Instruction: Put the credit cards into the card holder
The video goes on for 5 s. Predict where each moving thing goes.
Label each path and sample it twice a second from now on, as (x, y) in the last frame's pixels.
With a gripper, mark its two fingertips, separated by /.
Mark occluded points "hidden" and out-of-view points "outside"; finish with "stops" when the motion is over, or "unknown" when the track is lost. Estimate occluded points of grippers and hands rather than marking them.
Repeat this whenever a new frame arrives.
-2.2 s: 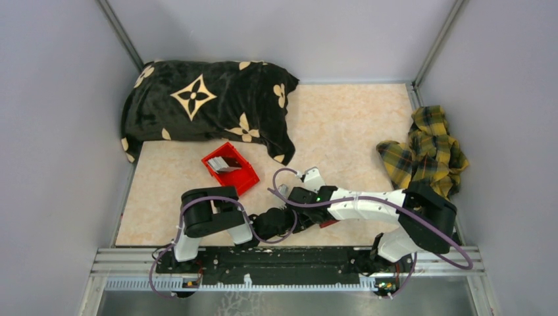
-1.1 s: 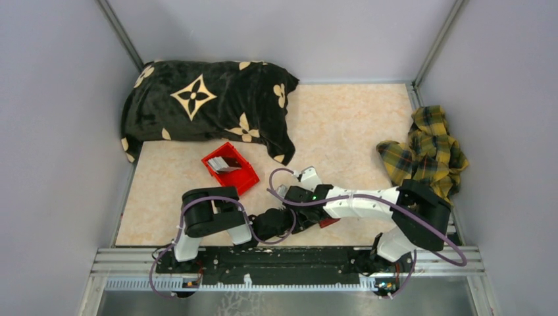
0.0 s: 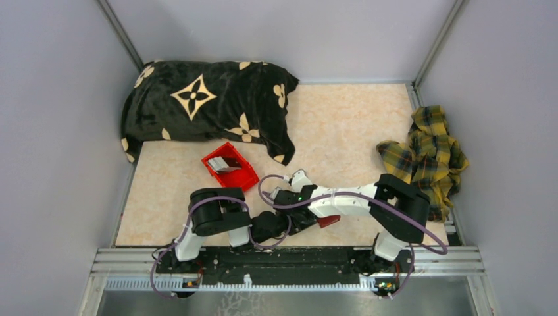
robot's right gripper: (325, 205)/(325, 205) (324, 205)/(324, 205) (324, 205)/(324, 205) (324, 204)/(324, 204) (317, 203)/(322, 203) (315, 210)/(322, 211) (325, 213)/(333, 213) (333, 201)/(336, 202) (340, 218)/(340, 218) (345, 225)/(345, 225) (335, 220)/(335, 220)

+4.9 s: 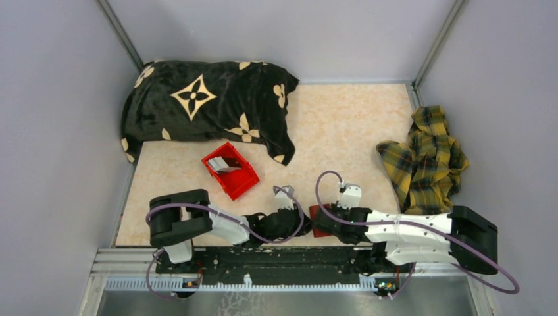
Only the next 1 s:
dark red card holder: (322, 220) (305, 208) (302, 199)
robot's left gripper: (311, 224)/(315, 224) (291, 204)/(294, 203) (290, 198)/(294, 197)
robot's right gripper: (336, 221)/(336, 221) (318, 214)/(318, 214) (316, 195)/(316, 195)

